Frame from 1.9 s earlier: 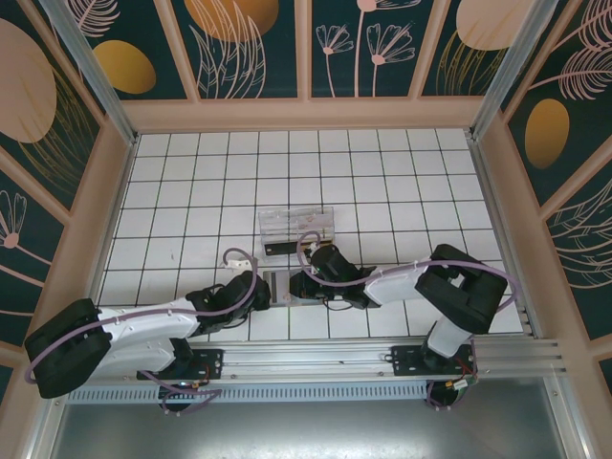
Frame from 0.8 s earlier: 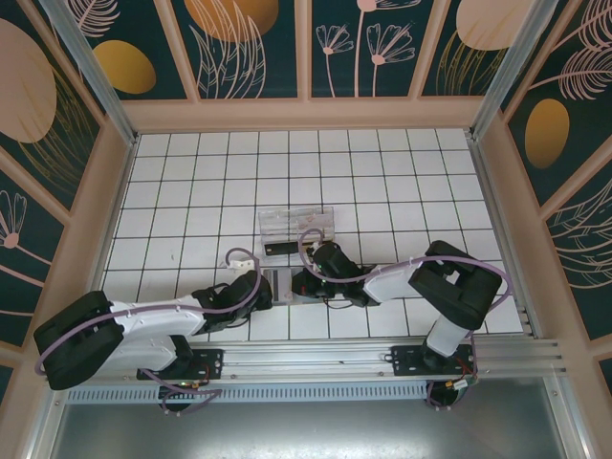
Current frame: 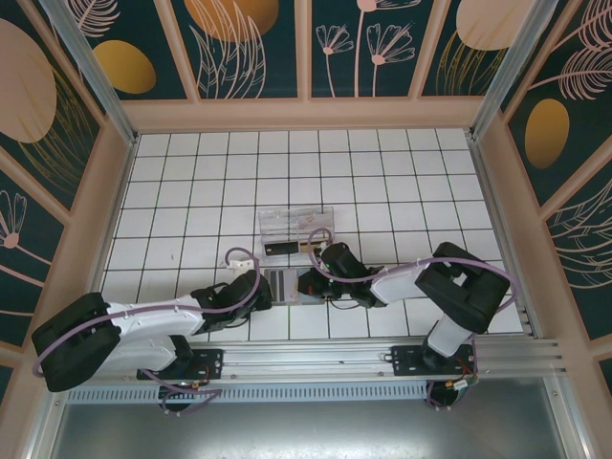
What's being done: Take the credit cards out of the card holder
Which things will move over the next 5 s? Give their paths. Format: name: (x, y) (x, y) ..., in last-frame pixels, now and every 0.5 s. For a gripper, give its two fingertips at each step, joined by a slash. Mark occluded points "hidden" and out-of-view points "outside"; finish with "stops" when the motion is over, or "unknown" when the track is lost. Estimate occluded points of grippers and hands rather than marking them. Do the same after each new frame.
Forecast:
white card with black stripe: (287, 286) (282, 285) (283, 284) (287, 284) (291, 283) (299, 282) (317, 274) (315, 243) hidden hidden hidden
robot's left gripper: (267, 290)/(268, 290) (270, 291)/(271, 290) (270, 288)/(271, 288) (271, 287)/(272, 287) (271, 287)/(272, 287) (271, 287)/(272, 287) (271, 287)/(272, 287) (244, 273)/(274, 267) (225, 269)/(252, 262) stops
robot's right gripper: (298, 285)/(298, 286) (291, 285)/(291, 285) (292, 284)/(293, 284) (300, 283)/(301, 284) (298, 282)/(303, 283) (299, 281)/(299, 281) (324, 277)/(324, 277) (323, 242)/(324, 242) (318, 229)/(319, 228) (319, 229)/(319, 228) (318, 224)/(318, 223)

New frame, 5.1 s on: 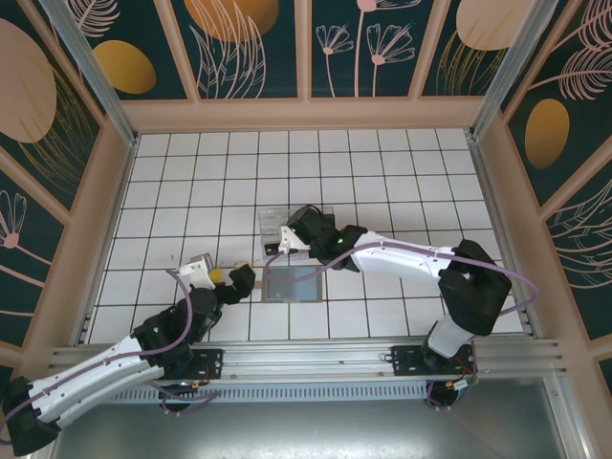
robot's left gripper: (221, 270)/(248, 264) (221, 270)/(248, 265) (220, 270)/(248, 264) (222, 271)/(249, 266) (248, 278)/(270, 276) (262, 289)/(277, 287) (267, 286)/(281, 285) (267, 288)/(281, 286) (274, 287)/(297, 285) (288, 280)/(306, 280) (274, 276)/(288, 275)
robot's right gripper: (317, 225)/(317, 224) (315, 228)/(315, 227) (319, 218)/(320, 208) (322, 216)/(325, 206) (325, 255)/(333, 252) (320, 277)/(328, 276) (316, 281)/(323, 280) (315, 282)/(322, 281) (315, 283)/(322, 282) (315, 282)/(322, 282) (315, 271)/(323, 271)

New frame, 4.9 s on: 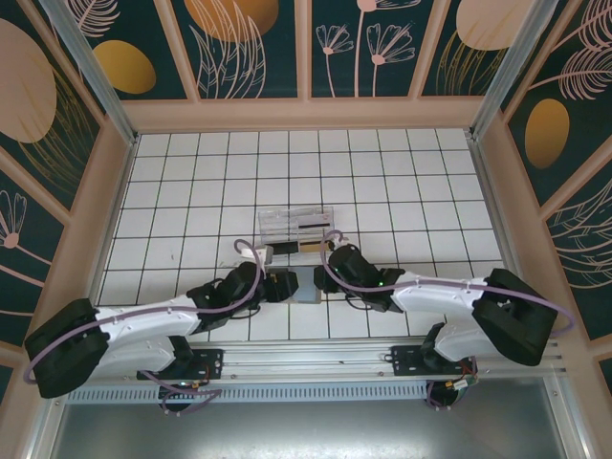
robot's left gripper: (280, 278)/(297, 277) (266, 279)/(267, 279) (266, 285)/(267, 285) stops
robot's right gripper: (317, 273)/(324, 273) (290, 273)/(295, 273) (285, 281)/(289, 282) (286, 283)/(290, 284) (288, 281)/(292, 283) (289, 284)/(293, 285) (290, 283)/(291, 284) (296, 283)/(297, 283) (289, 282)/(292, 283) stops

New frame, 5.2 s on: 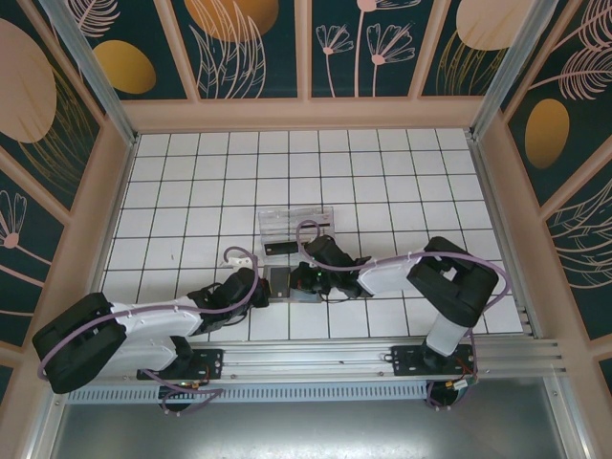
black credit card: (279, 282) (284, 282) (282, 282) (279, 282) (287, 280) (307, 281) hidden hidden hidden hidden hidden
robot's left gripper: (266, 286)/(267, 285) (265, 287)/(265, 287) (265, 287)/(266, 287) (266, 286)/(267, 286) (266, 285)/(267, 285) (266, 285)/(267, 285) (258, 285)/(272, 283) (230, 266)/(258, 259) (210, 270)/(236, 260) stops
robot's right gripper: (290, 282)/(291, 283) (295, 282)/(296, 282) (290, 282)/(293, 283) (289, 281)/(290, 281) (297, 279)/(298, 279) (316, 282)/(317, 282) (334, 268)/(335, 269) (299, 243)/(300, 243) (284, 258)/(285, 257) stops

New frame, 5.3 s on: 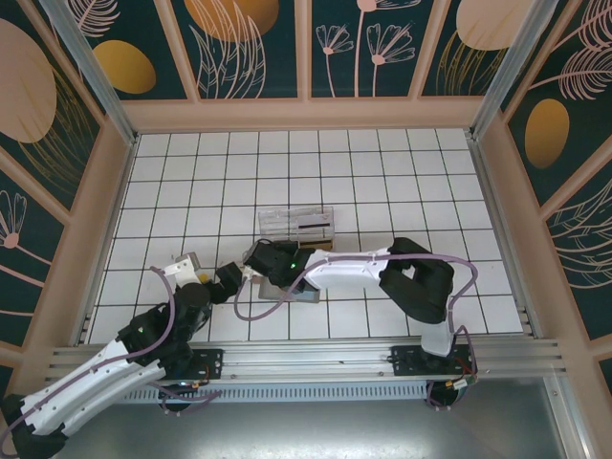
robot's left gripper: (207, 275)/(234, 265) (208, 274)/(235, 264) (211, 275)/(237, 264) (224, 277)/(252, 269) (246, 274)/(275, 268) (256, 277)/(279, 274) (262, 281)/(282, 280) (258, 280)/(278, 278) (262, 279)/(282, 277) (267, 280)/(288, 278) (266, 279)/(293, 276)
robot's right gripper: (282, 259)/(282, 246) (292, 242)/(293, 231) (293, 239)/(298, 227) (318, 245)/(331, 238) (333, 270)/(345, 270) (322, 286)/(331, 286) (315, 285)/(321, 285) (313, 283)/(316, 283) stops

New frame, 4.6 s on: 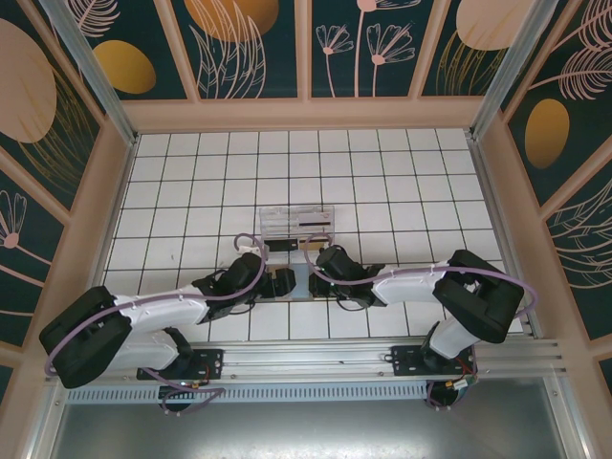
gold credit card: (274, 281) (274, 281) (273, 282) (273, 282) (273, 282) (274, 282) (295, 278) (313, 268) (316, 244) hidden hidden
robot's left gripper: (267, 279)/(292, 277) (265, 277)/(292, 275) (260, 275)/(267, 275) (257, 283)/(260, 283) (259, 283)/(261, 283) (259, 283)/(260, 283) (260, 282)/(261, 282) (260, 282)/(261, 282) (242, 264)/(271, 261) (226, 264)/(253, 260) (225, 265)/(252, 262)
robot's right gripper: (312, 283)/(315, 283) (313, 281)/(318, 281) (294, 270)/(300, 271) (283, 278)/(287, 279) (280, 281)/(284, 282) (284, 281)/(285, 281) (297, 281)/(297, 281) (322, 272)/(323, 272) (317, 249)/(318, 248) (319, 250)/(319, 249) (320, 244)/(320, 243)

